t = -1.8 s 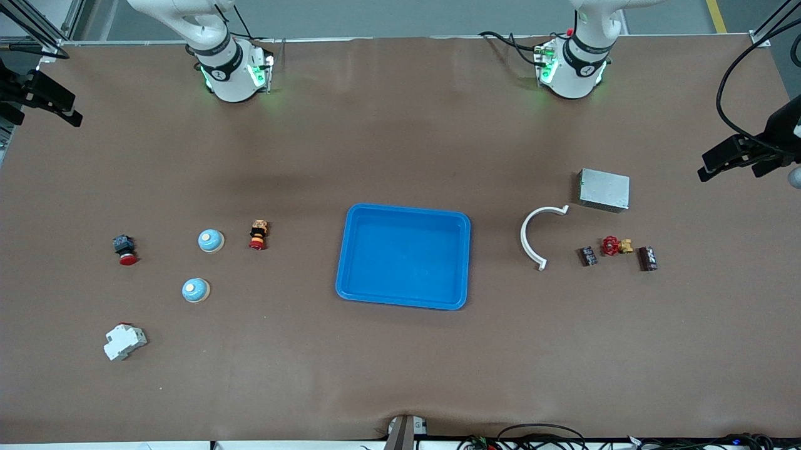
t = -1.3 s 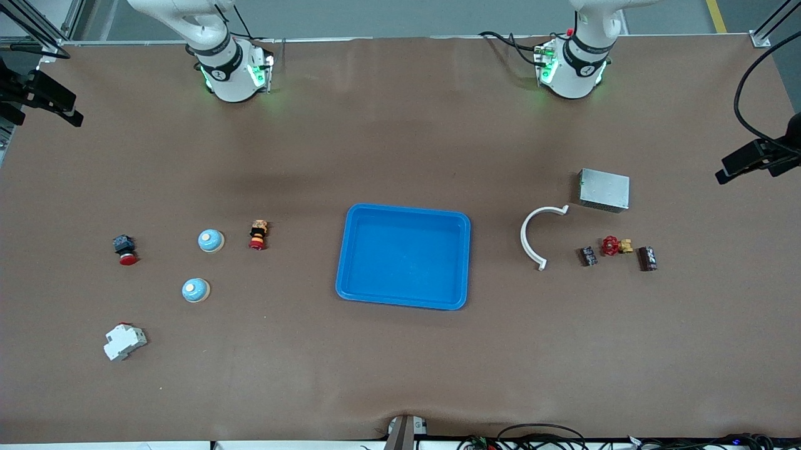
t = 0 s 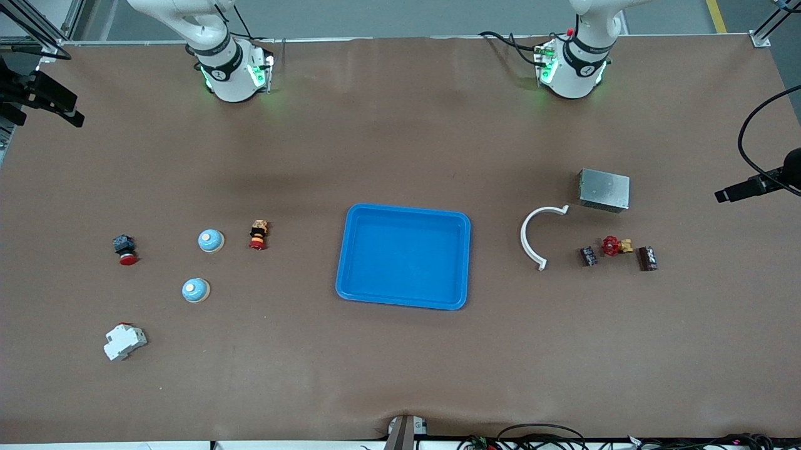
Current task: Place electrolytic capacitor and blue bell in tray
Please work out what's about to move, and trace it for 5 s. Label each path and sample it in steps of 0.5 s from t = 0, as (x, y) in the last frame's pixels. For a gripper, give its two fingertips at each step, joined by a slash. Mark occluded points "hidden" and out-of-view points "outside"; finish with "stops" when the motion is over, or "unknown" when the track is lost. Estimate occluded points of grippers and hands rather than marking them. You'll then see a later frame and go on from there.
black electrolytic capacitor: (647, 259) (647, 259) (647, 259) (647, 259) (647, 259) (647, 259) (647, 259) (647, 259) (647, 260) (643, 251) (637, 237)
robot's left gripper: (719, 198)/(756, 185) (693, 225)/(727, 213) (671, 236)/(707, 229) (656, 251)/(691, 245) (644, 256)/(677, 251) (635, 263)/(667, 258) (632, 266)/(663, 260) (636, 266)/(654, 262) (640, 267)/(651, 264) (653, 263)/(664, 260) (643, 248)/(654, 243)
robot's right gripper: (27, 121)/(81, 123) (32, 123)/(85, 125) (54, 139)/(104, 140) (72, 152)/(119, 153) (107, 180)/(148, 182) (142, 221)/(179, 222) (157, 256)/(193, 256) (167, 291)/(200, 292) (173, 293)/(206, 293) (181, 292)/(206, 293) (190, 294)/(213, 293)

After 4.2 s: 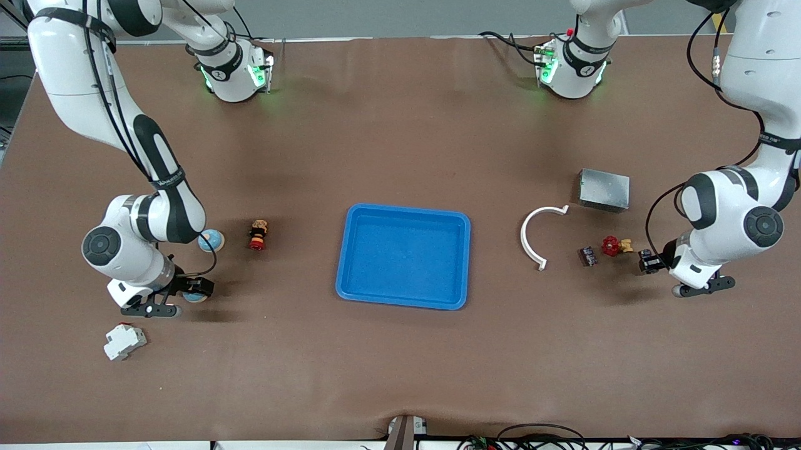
blue bell: (195, 290) (204, 289) (213, 289) (270, 266) (335, 241) (369, 232) (377, 230) stops
black electrolytic capacitor: (647, 260) (641, 246) (634, 232) (580, 217) (518, 202) (470, 217) (452, 230) hidden hidden hidden (449, 230)
robot's left gripper: (644, 268)/(655, 266) (652, 259)/(663, 255) (635, 243)/(646, 237) (585, 231)/(595, 223) (515, 214)/(525, 205) (470, 218)/(479, 209) (450, 232)/(458, 224) (444, 235)/(452, 227) (442, 234)/(450, 226) (446, 239)/(454, 231) (441, 250)/(460, 229)
robot's right gripper: (174, 292)/(206, 293) (183, 293)/(206, 293) (197, 292)/(221, 292) (247, 270)/(271, 274) (328, 236)/(350, 243) (363, 225)/(383, 234) (365, 228)/(385, 238) (367, 227)/(388, 237) (364, 225)/(393, 239) (312, 243)/(347, 252) (244, 263)/(280, 262)

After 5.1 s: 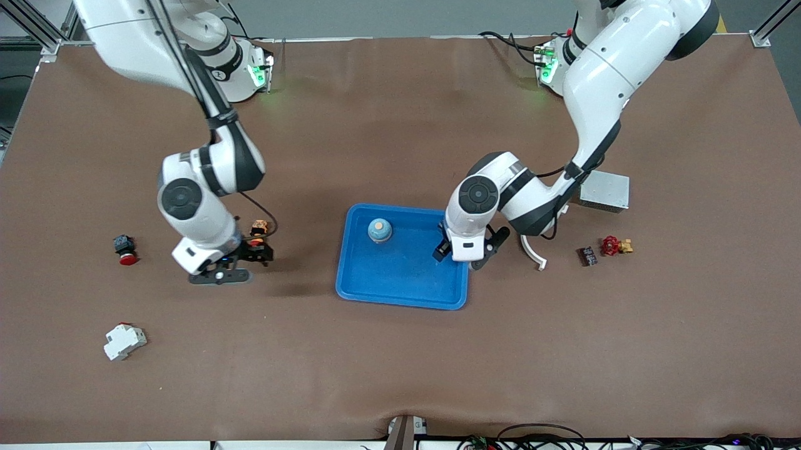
blue bell: hidden (210, 240) (210, 240) (210, 240) (210, 240) (210, 240) (214, 241) (237, 238) (306, 243) (347, 259) (372, 270)
robot's left gripper: (443, 254)/(464, 230) (476, 244)/(505, 223) (523, 238)/(556, 224) (565, 250)/(599, 239) (579, 253)/(613, 244) (573, 255)/(604, 246) (574, 258)/(603, 248) (571, 259)/(600, 249) (571, 260)/(595, 252) (578, 260)/(588, 256) (576, 262)/(586, 258)
robot's right gripper: (225, 266)/(261, 263) (188, 269)/(223, 262) (184, 257)/(217, 250) (183, 250)/(216, 243) (188, 247)/(220, 240) (191, 246)/(221, 239) (201, 247)/(222, 241) (220, 240)/(244, 235) (294, 241)/(319, 242) (337, 261)/(361, 266) (356, 270)/(378, 275)

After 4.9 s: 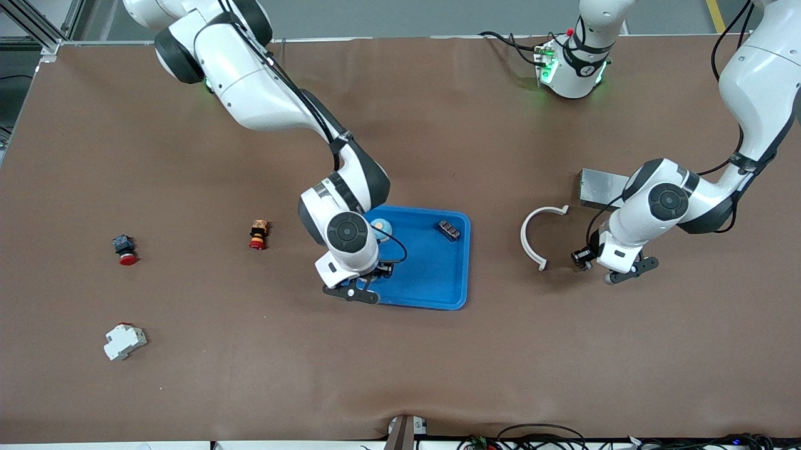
black electrolytic capacitor: (582, 260) (579, 252) (551, 244) (513, 242) (475, 245) (455, 253) (444, 265) (438, 270) stops
robot's left gripper: (577, 263)/(587, 259) (574, 254)/(584, 249) (559, 245)/(570, 238) (512, 242)/(523, 234) (480, 243)/(491, 236) (462, 252)/(472, 244) (442, 268)/(452, 260) (435, 273)/(445, 266) (442, 276)/(451, 268) stops
robot's right gripper: (355, 269)/(377, 274) (359, 269)/(381, 273) (360, 269)/(381, 274) (356, 268)/(388, 274) (346, 257)/(382, 262) (290, 256)/(332, 257) (243, 242)/(289, 244) (185, 238)/(235, 236) (128, 198)/(183, 195) (55, 187)/(112, 183) (12, 152)/(72, 151)

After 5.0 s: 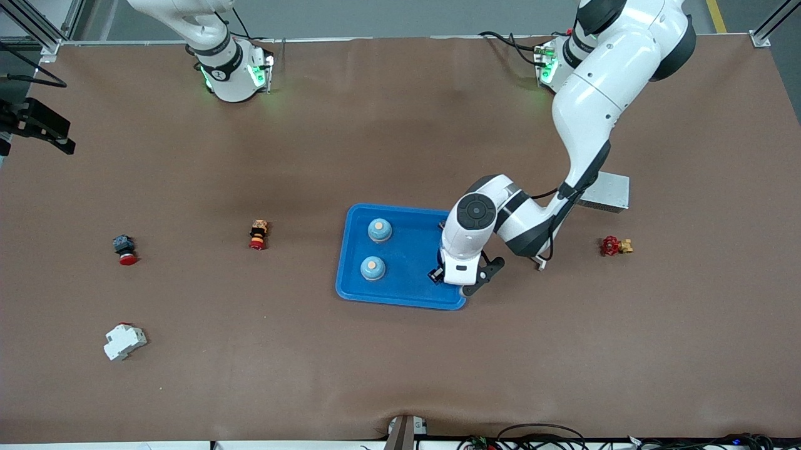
robot's left gripper: (440, 280)/(454, 268) (436, 287)/(460, 266) (458, 273)/(485, 252) (497, 267)/(528, 249) (547, 253)/(580, 237) (606, 249)/(639, 236) (635, 255)/(669, 241) (661, 249)/(697, 240) (671, 242)/(708, 238) (682, 228)/(721, 224) (700, 214)/(744, 209)
robot's right gripper: (11, 151)/(71, 150) (8, 158)/(68, 158) (2, 167)/(59, 168) (28, 169)/(78, 174) (32, 164)/(82, 169) (32, 162)/(82, 167) (31, 162)/(81, 166) (26, 161)/(77, 165) (15, 155)/(69, 159) stops

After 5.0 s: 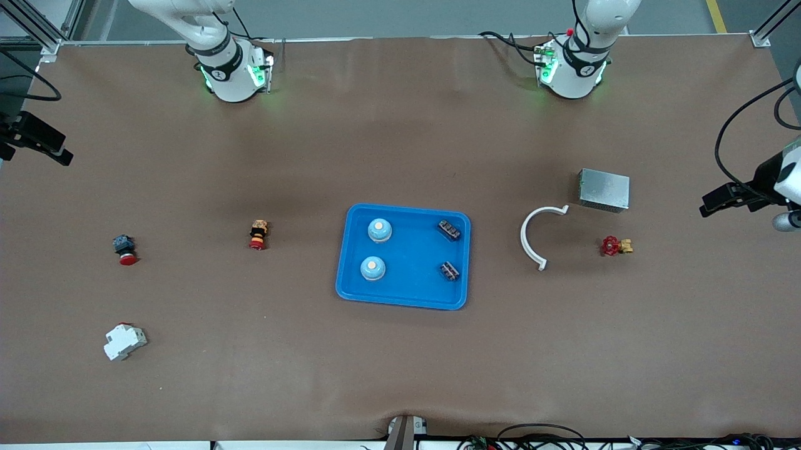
robot's left gripper: (704, 214)/(747, 208) (706, 216)/(749, 211) (703, 217)/(746, 212) (685, 219)/(729, 215) (685, 217)/(730, 213) (690, 217)/(734, 212) (688, 216)/(732, 212) (685, 216)/(729, 212) (696, 195)/(742, 190) (717, 152)/(769, 149) (716, 161)/(769, 158)

